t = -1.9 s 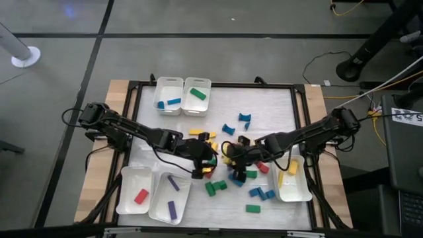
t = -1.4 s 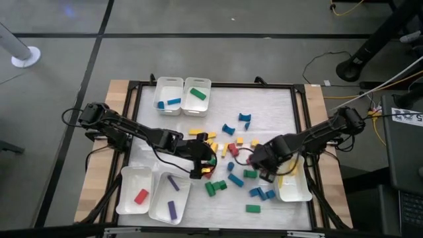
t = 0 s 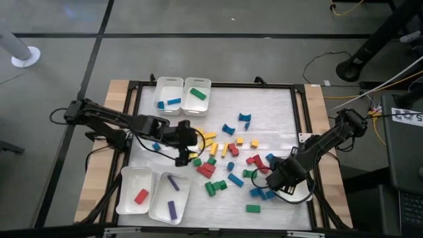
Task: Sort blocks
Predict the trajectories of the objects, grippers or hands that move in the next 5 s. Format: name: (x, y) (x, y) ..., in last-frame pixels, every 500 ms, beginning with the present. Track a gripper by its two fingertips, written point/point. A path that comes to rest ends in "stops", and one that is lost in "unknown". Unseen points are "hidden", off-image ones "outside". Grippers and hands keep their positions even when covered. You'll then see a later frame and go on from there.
rounded blue block: (231, 166) (231, 166) (231, 166) hidden hidden hidden hidden (179, 109) (171, 94) (172, 100) (170, 104)
robot's left gripper: (197, 142)/(197, 152) (187, 144)/(188, 153) (185, 144)/(186, 153) (184, 144)/(185, 153) (184, 144)/(185, 153) (184, 147)/(185, 155) (178, 142)/(178, 151) (169, 133)/(169, 142) (168, 128)/(167, 138) stops
robot's right gripper: (290, 178)/(294, 167) (252, 168)/(255, 158) (234, 165)/(235, 155) (232, 170)/(232, 161) (230, 171)/(230, 161) (229, 168)/(230, 163) (213, 151)/(213, 146) (179, 107)/(180, 101) (172, 95)/(175, 91) (170, 96)/(174, 91) (171, 92)/(176, 84)

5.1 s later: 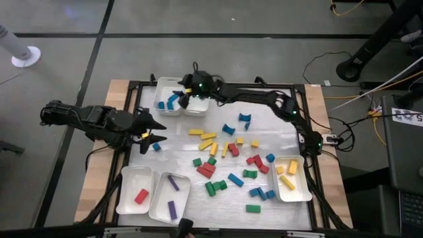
long yellow block: (196, 132) (196, 132) (196, 132) (196, 132) (196, 132) (197, 134) (201, 144) (205, 155) (207, 160) stops
robot's left gripper: (167, 129)/(167, 138) (187, 128)/(188, 137) (192, 125)/(194, 133) (192, 130)/(193, 138) (193, 133)/(193, 136) (196, 135)/(196, 138) (200, 154)/(199, 157) (202, 159)/(201, 162) stops
robot's right gripper: (174, 91)/(178, 83) (212, 95)/(216, 84) (235, 123)/(237, 112) (248, 136)/(250, 124) (252, 143)/(256, 133) (226, 152)/(230, 143) (214, 157)/(214, 146) (210, 164)/(208, 153) (209, 160)/(209, 157) (209, 160)/(209, 159) (209, 164)/(208, 158)

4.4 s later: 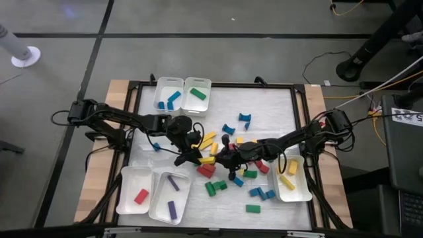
long yellow block: (207, 160) (207, 161) (208, 162) (208, 163) (219, 160) hidden hidden hidden hidden hidden hidden
robot's left gripper: (203, 159)/(202, 162) (203, 159)/(202, 162) (203, 159)/(201, 162) (205, 156)/(202, 162) (210, 155)/(206, 164) (219, 169)/(213, 177) (218, 179)/(212, 186) (215, 185)/(209, 191) (213, 184)/(207, 191) stops
robot's right gripper: (209, 160)/(209, 159) (209, 163)/(208, 157) (209, 165)/(208, 160) (211, 164)/(210, 161) (240, 162)/(239, 159) (279, 166)/(279, 164) (288, 173)/(290, 169) (285, 175)/(290, 167) (280, 179)/(285, 171) stops

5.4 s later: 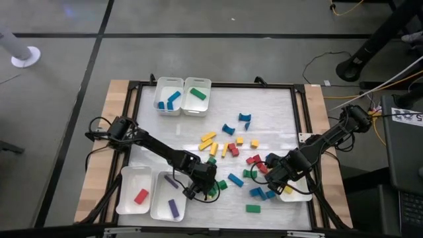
long green block: (211, 189) (208, 159) (205, 129) (202, 99) (196, 91) stops
robot's left gripper: (209, 186)/(206, 190) (209, 185)/(206, 189) (211, 155)/(209, 160) (197, 100)/(198, 105) (186, 88)/(189, 94) (190, 92)/(194, 99) (198, 104)/(200, 111) stops
robot's right gripper: (277, 181)/(282, 173) (277, 182)/(282, 174) (267, 185)/(270, 177) (255, 171)/(257, 161) (247, 138)/(252, 130) (241, 117)/(244, 109) (239, 116)/(244, 110) (240, 116)/(244, 110) (240, 121)/(242, 114) (243, 123)/(244, 115) (242, 122)/(242, 118)

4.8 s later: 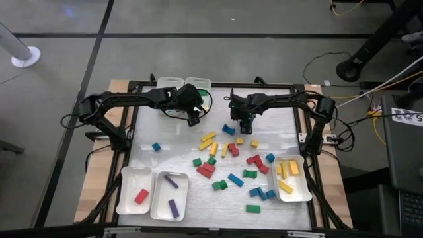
blue arch block: hidden hidden hidden (195, 85) (192, 77) (191, 75) (191, 74) (190, 75) (181, 81) (172, 87) (168, 96)
robot's left gripper: (198, 104)/(201, 112) (198, 105)/(200, 112) (181, 106)/(184, 113) (176, 100)/(181, 106) (186, 82)/(191, 87) (189, 76)/(194, 82) (189, 75)/(190, 76) (190, 76)/(190, 76) (182, 76)/(182, 76) (160, 85)/(160, 86) (161, 89)/(163, 91)
robot's right gripper: (243, 124)/(243, 117) (237, 118)/(237, 113) (209, 98)/(210, 92) (190, 86)/(192, 81) (187, 79)/(191, 73) (186, 76)/(189, 71) (186, 75)/(190, 70) (186, 77)/(190, 70) (193, 72)/(201, 62) (225, 98)/(230, 88) (242, 118)/(248, 109)

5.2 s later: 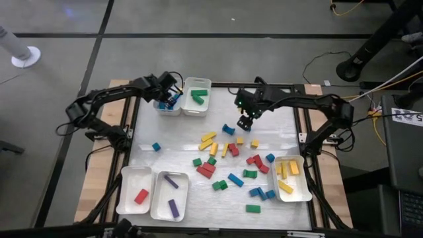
blue triangular block: (249, 127) hidden hidden hidden hidden hidden hidden (207, 98) stops
robot's left gripper: (161, 91)/(164, 94) (161, 91)/(165, 95) (161, 91)/(165, 95) (161, 91)/(165, 95) (161, 92)/(165, 95) (162, 91)/(166, 94) (171, 88)/(175, 91) (177, 91)/(179, 93) (190, 94)/(192, 95) (197, 90)/(198, 93) (200, 96)/(202, 100)
robot's right gripper: (245, 121)/(251, 113) (248, 125)/(256, 120) (247, 127)/(254, 123) (246, 126)/(250, 123) (243, 125)/(247, 123) (229, 116)/(232, 114) (215, 105)/(217, 102) (206, 99)/(207, 94) stops

